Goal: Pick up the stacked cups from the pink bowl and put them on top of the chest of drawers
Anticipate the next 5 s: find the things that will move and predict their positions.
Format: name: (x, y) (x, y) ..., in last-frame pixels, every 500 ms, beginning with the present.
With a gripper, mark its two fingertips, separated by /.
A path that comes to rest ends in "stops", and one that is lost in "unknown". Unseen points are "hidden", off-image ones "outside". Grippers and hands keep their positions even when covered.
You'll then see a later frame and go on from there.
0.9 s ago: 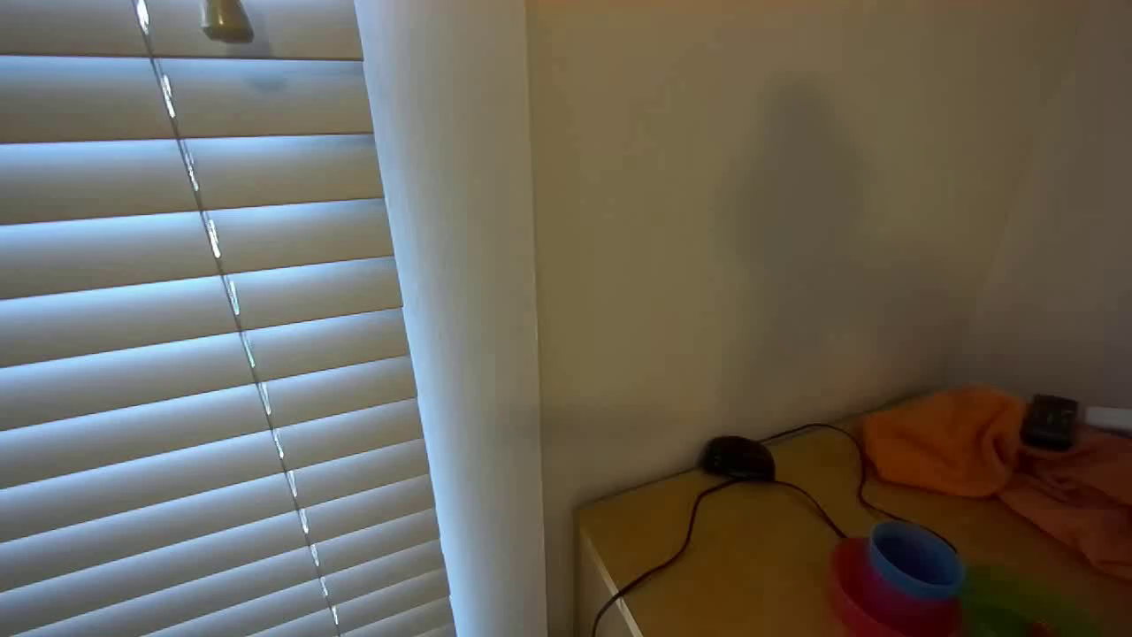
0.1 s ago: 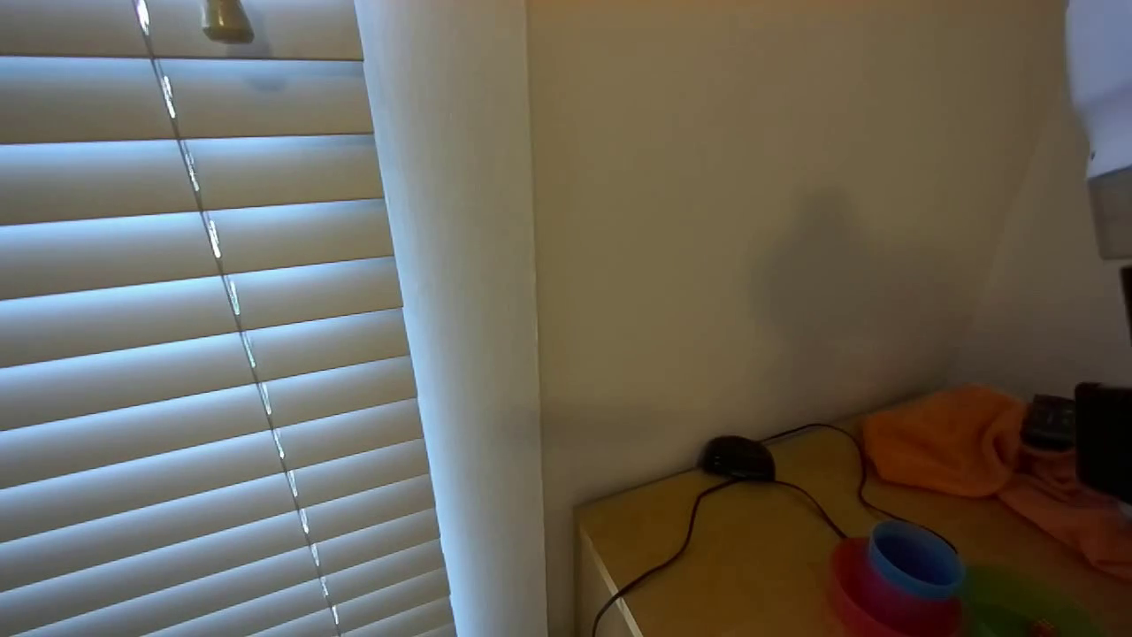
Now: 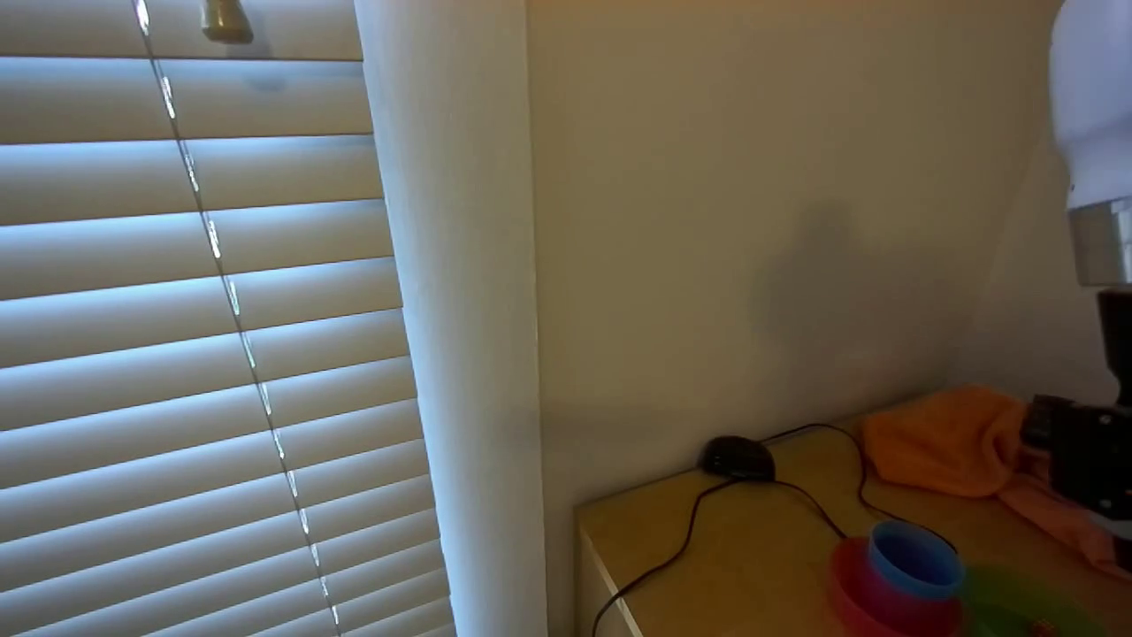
stacked blue and pink cups: (911, 582) (911, 582) (911, 582) (908, 584) (884, 557) (901, 446) (953, 402) (979, 430) (1004, 459) (1021, 482) (1003, 483)
gripper: outside (1077, 562)/(951, 546) (1020, 562)/(909, 543) (975, 596)/(912, 585) (926, 579)/(916, 577) (944, 435)/(935, 433) (997, 428)/(988, 425) (1009, 468)/(1001, 465) (1033, 488)/(1025, 485) (1070, 501)/(1062, 499) (1044, 496)/(1036, 494)

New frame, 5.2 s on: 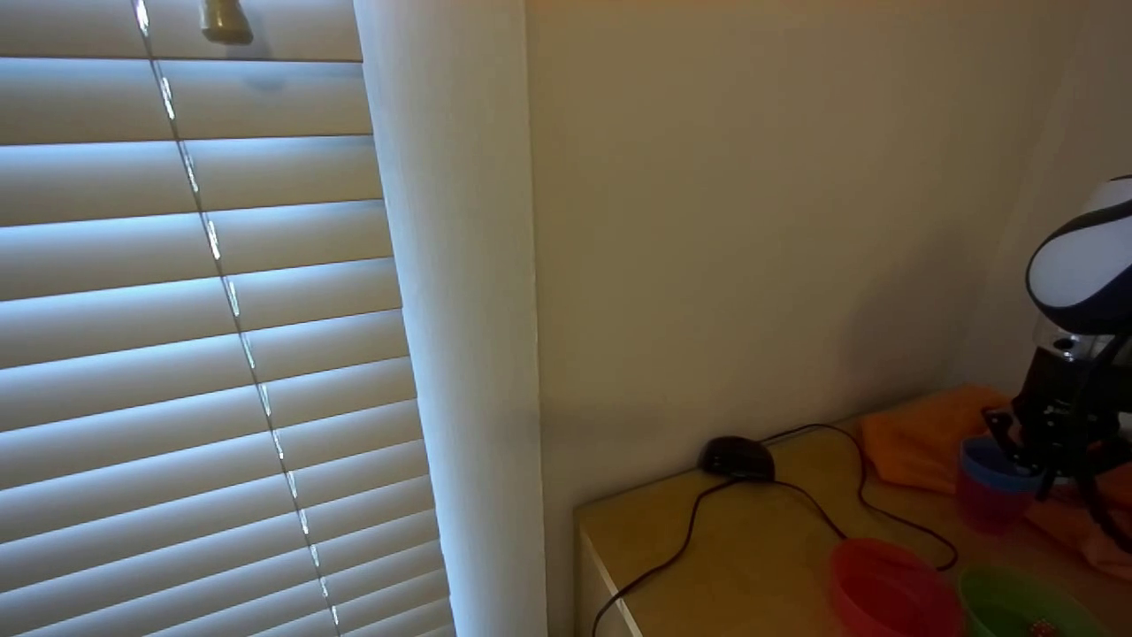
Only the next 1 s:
stacked blue and pink cups: (996, 483) (1000, 517) (1006, 517)
gripper: (1037, 497)/(1029, 495) (1046, 532)/(1027, 527) (1112, 458)/(1036, 439)

